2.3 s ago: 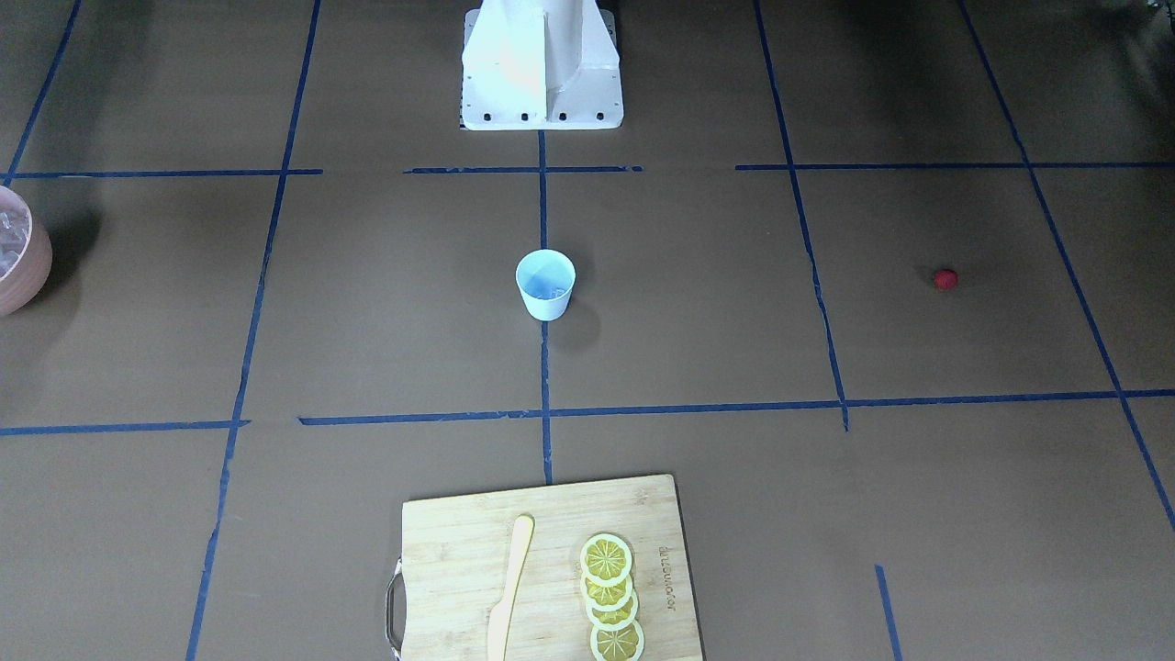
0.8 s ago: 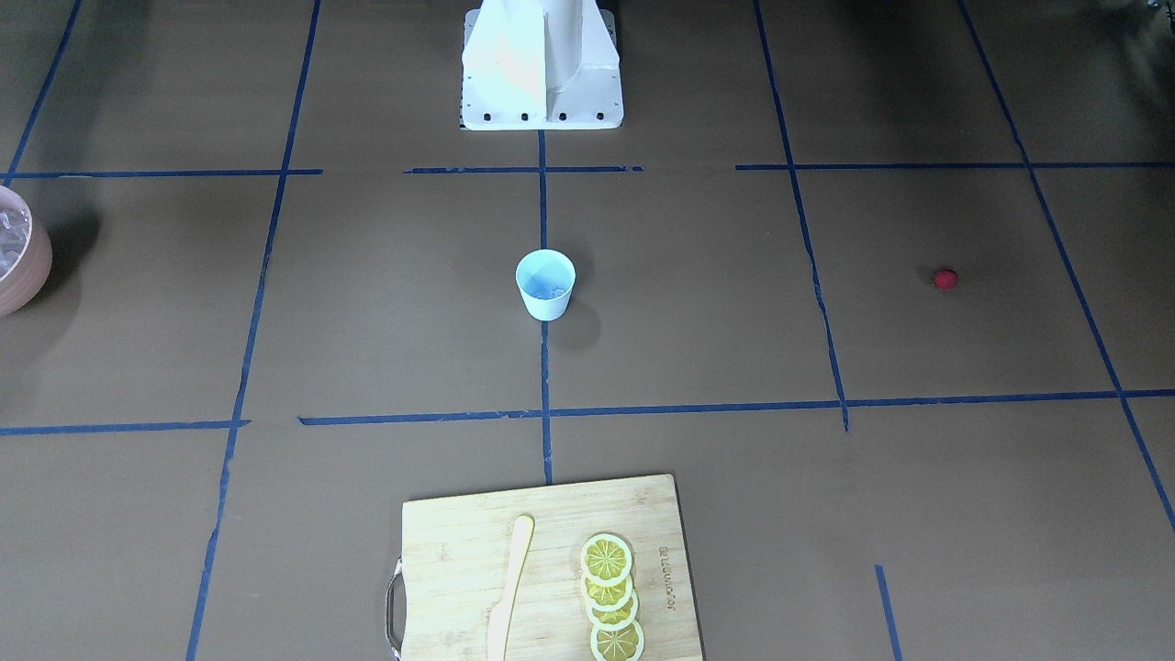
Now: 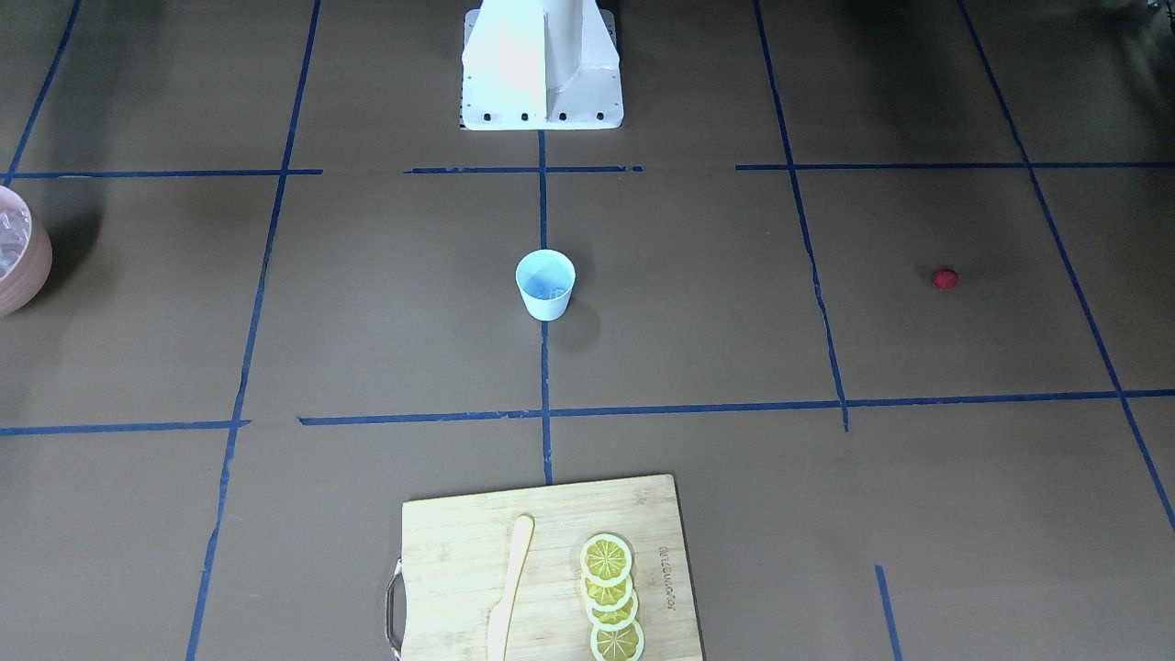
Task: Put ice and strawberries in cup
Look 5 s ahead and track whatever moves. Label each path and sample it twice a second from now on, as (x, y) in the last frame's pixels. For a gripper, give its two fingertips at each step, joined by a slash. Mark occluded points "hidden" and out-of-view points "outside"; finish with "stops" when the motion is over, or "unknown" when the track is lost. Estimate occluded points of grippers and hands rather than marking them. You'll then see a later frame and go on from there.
clear ice cube: hidden hidden hidden (367, 228) (464, 235) (534, 249) (540, 275) (544, 290) stops
robot's left gripper: outside outside outside outside outside/(1115, 219) (1154, 237)/(1085, 234) (1149, 242)/(1080, 239) (1145, 245)/(1076, 241) (1110, 247)/(1043, 245) (1066, 267)/(1002, 268) (1037, 284)/(979, 286)
robot's right gripper: outside outside (238, 249)/(218, 252) (442, 215)/(424, 216) (524, 232)/(506, 232) (551, 258)/(534, 259) (554, 272)/(538, 273) (577, 267)/(520, 270) (573, 254)/(500, 258) (450, 224)/(365, 230) (259, 228)/(161, 244)

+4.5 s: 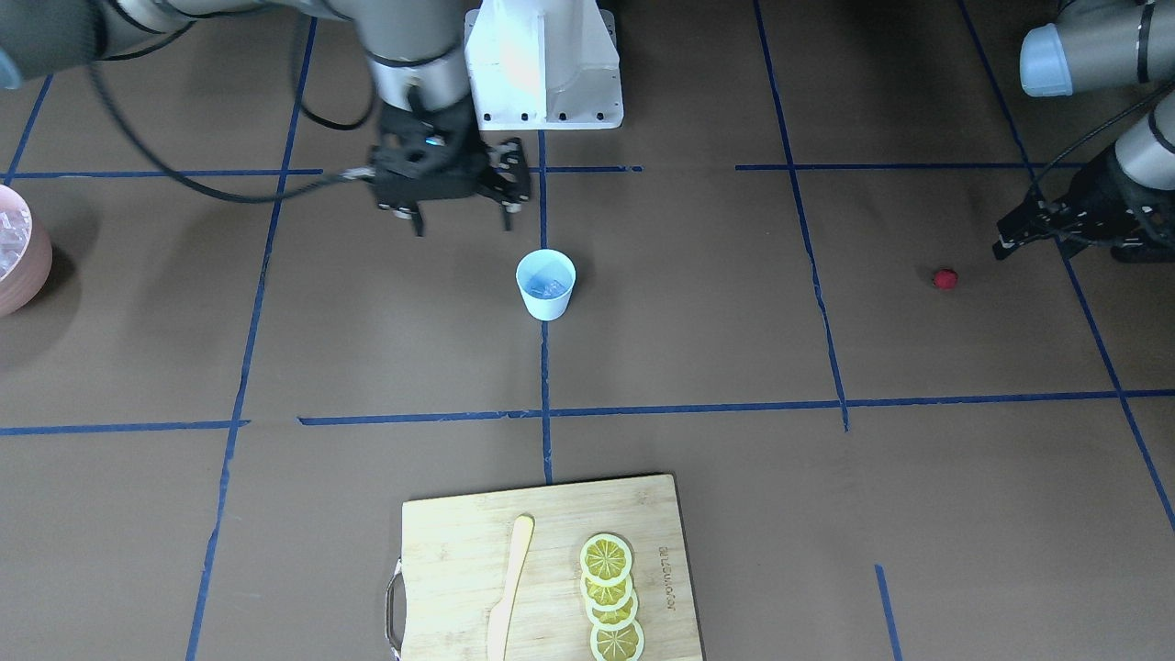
red strawberry: (944, 277) (944, 277) (944, 277) (944, 277) (944, 277) (942, 277) (907, 270) (872, 264) (835, 257) (713, 259) (591, 262)
robot's left gripper: (1063, 270)/(1000, 271) (1034, 285)/(976, 286) (1007, 283)/(950, 287) (988, 280)/(932, 284) (985, 281)/(934, 285) (970, 284)/(941, 288) (959, 283)/(941, 285) (912, 267)/(892, 270) (737, 233)/(715, 238) (595, 233)/(573, 238) (552, 259)/(531, 265)
robot's right gripper: (434, 223)/(348, 231) (246, 229)/(147, 245) (145, 234)/(40, 253) (116, 234)/(10, 253) (116, 235)/(9, 254) (115, 234)/(9, 253) (100, 229)/outside (1, 218)/outside outside outside outside

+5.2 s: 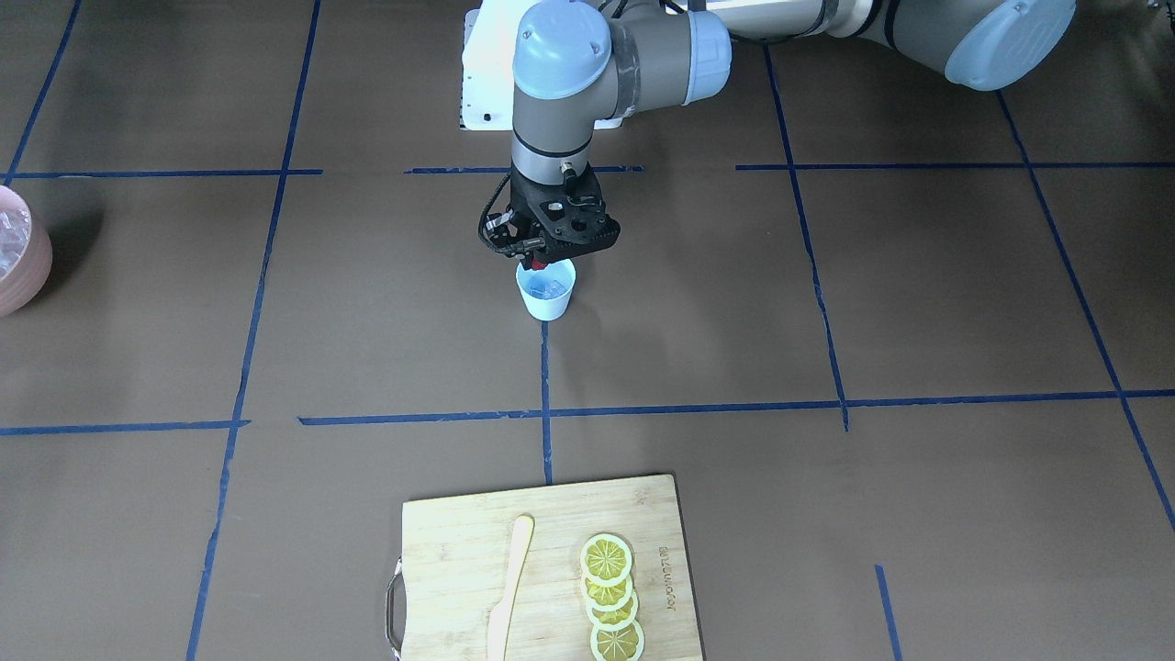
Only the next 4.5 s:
red strawberry: (534, 263) (536, 274) (537, 285) stops
robot's left gripper: (552, 263)/(531, 268) (561, 264)/(538, 270) (587, 253)/(523, 270) (667, 256)/(598, 269) (850, 261)/(773, 266) (1071, 290)/(984, 284) outside/(1156, 296) outside outside outside

